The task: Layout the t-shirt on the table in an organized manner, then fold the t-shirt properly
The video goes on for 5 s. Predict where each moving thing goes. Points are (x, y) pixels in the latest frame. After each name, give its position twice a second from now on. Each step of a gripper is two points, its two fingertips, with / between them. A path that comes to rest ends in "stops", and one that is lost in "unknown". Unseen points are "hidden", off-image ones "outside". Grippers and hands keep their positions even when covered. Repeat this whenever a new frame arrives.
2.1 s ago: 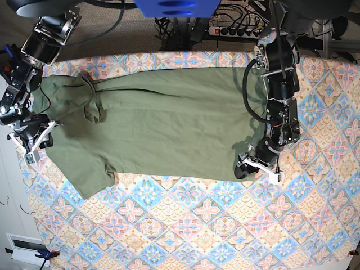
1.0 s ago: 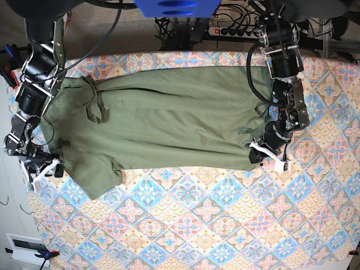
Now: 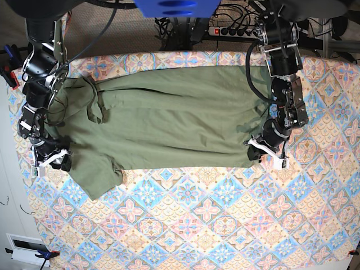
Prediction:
green t-shirt: (156, 121) (157, 121) (157, 121) (157, 121) (157, 121) (157, 121) (157, 121) (158, 122) (159, 122) (159, 122) (158, 113)
robot's left gripper: (250, 154)/(250, 154) (256, 158)/(255, 158) (256, 158)/(255, 158) (256, 158)/(255, 158) (256, 158)/(255, 158) (256, 158)/(256, 158) (256, 158)/(256, 158) (256, 158)/(256, 158) (256, 158)/(256, 158) (257, 160)/(256, 160) (266, 137)/(265, 137)
robot's right gripper: (70, 165)/(62, 163) (71, 157)/(56, 156) (68, 152)/(65, 152) (66, 158)/(64, 158) (70, 155)/(57, 156) (59, 154)/(45, 152) (67, 151)/(55, 152) (62, 154)/(61, 154) (64, 162)/(63, 162) (61, 159)/(60, 160) (53, 147)/(52, 148)

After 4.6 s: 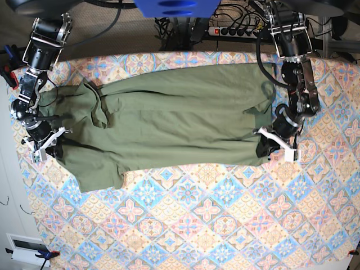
green t-shirt: (158, 120) (158, 111) (159, 102) (158, 98) stops
robot's left gripper: (258, 153)/(258, 152) (272, 130)/(271, 130) (263, 106)/(262, 106) (256, 97)/(254, 96) (259, 100)/(249, 97) (258, 98)/(248, 96) (257, 99)/(247, 97) (257, 100)/(247, 98) (257, 100)/(247, 98) (257, 104)/(247, 101) (257, 104)/(247, 101)
robot's right gripper: (62, 153)/(61, 153) (42, 146)/(41, 146) (38, 126)/(37, 126) (44, 109)/(38, 111) (29, 122)/(22, 124) (61, 149)/(54, 152) (72, 140)/(60, 145) (82, 144)/(68, 150) (82, 143)/(81, 144) (69, 143)/(68, 144) (56, 112)/(56, 113)

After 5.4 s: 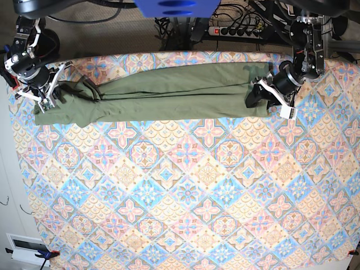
green t-shirt: (158, 96) (158, 96) (158, 96) (158, 95) (165, 97) (195, 106) (199, 111) (186, 111) (180, 110) (182, 110) (183, 109)
robot's left gripper: (257, 104)/(247, 102) (259, 105)/(249, 102) (274, 100)/(257, 95) (263, 98)/(249, 96) (246, 90)/(245, 90) (295, 113)/(294, 114) (283, 127)/(282, 127) (241, 121)/(240, 121) (227, 118)/(221, 118) (244, 126)/(238, 125) (260, 118)/(255, 117)
robot's right gripper: (56, 91)/(55, 91) (44, 91)/(32, 96) (53, 102)/(40, 106) (55, 103)/(43, 107) (55, 104)/(43, 109) (55, 105)/(43, 109) (63, 104)/(50, 109) (63, 104)/(50, 109) (63, 104)/(50, 109) (63, 105)/(50, 110) (89, 96)/(78, 103)

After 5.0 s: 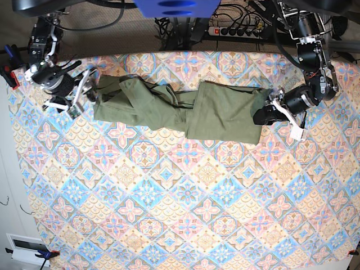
green t-shirt: (183, 109) (183, 109) (183, 109) (184, 109) (187, 109) (187, 110) (168, 114) (178, 118) (194, 119) (199, 115) (200, 115)
robot's left gripper: (260, 118)/(255, 117) (261, 115)/(256, 114) (260, 113)/(255, 112) (261, 113)/(255, 112) (251, 113)/(245, 112) (251, 113)/(246, 112) (252, 113)/(246, 112) (228, 108)/(222, 106) (207, 112)/(202, 111) (205, 110)/(200, 109) (228, 97)/(222, 95)
robot's right gripper: (89, 96)/(78, 103) (93, 114)/(81, 119) (103, 98)/(92, 103) (111, 93)/(102, 97) (128, 89)/(119, 93) (119, 97)/(118, 98) (97, 121)/(96, 122) (128, 135)/(126, 136) (172, 131)/(171, 133) (216, 123)/(214, 128) (214, 131)/(210, 142)

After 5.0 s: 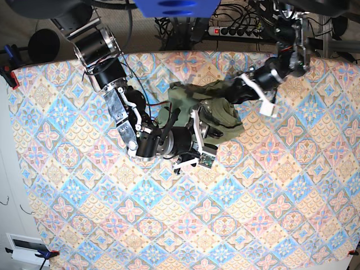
green t-shirt: (200, 115) (201, 116) (200, 116) (201, 117) (201, 118) (200, 119) (197, 123) (190, 132) (183, 140) (178, 144) (174, 146)
robot's left gripper: (228, 97)/(222, 95) (223, 89)/(218, 86) (228, 99)/(223, 98) (234, 100)/(229, 98) (227, 100)/(222, 97) (202, 88)/(197, 85) (209, 98)/(206, 97) (220, 125)/(216, 124) (202, 149)/(199, 148) (234, 145)/(230, 145) (242, 120)/(239, 120)
robot's right gripper: (214, 131)/(210, 142) (175, 142)/(169, 150) (169, 131)/(164, 137) (171, 140)/(166, 146) (177, 162)/(172, 169) (179, 145)/(178, 146) (164, 147)/(163, 149) (144, 125)/(143, 127) (136, 113)/(135, 115) (150, 118)/(149, 120) (189, 123)/(188, 125)

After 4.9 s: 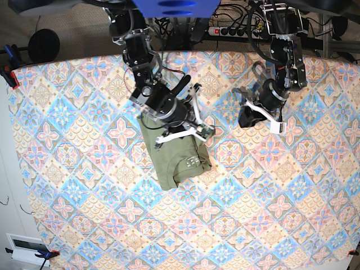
green t-shirt: (174, 146) (174, 145) (171, 146) (165, 147) (124, 150) (103, 148) stops
robot's left gripper: (244, 123)/(241, 123) (241, 115)/(238, 116) (241, 116)/(238, 116) (241, 116)/(238, 116) (241, 117)/(238, 117) (240, 119)/(237, 119) (238, 114)/(234, 113) (257, 81)/(257, 81) (263, 32)/(262, 32) (250, 15)/(249, 15) (233, 17)/(233, 17)
robot's right gripper: (188, 125)/(187, 127) (192, 130)/(191, 132) (202, 134)/(201, 136) (184, 144)/(183, 144) (146, 152)/(145, 152) (124, 160)/(123, 160) (107, 134)/(106, 134) (78, 76)/(77, 76) (68, 25)/(67, 25) outside (120, 4)/(119, 4)

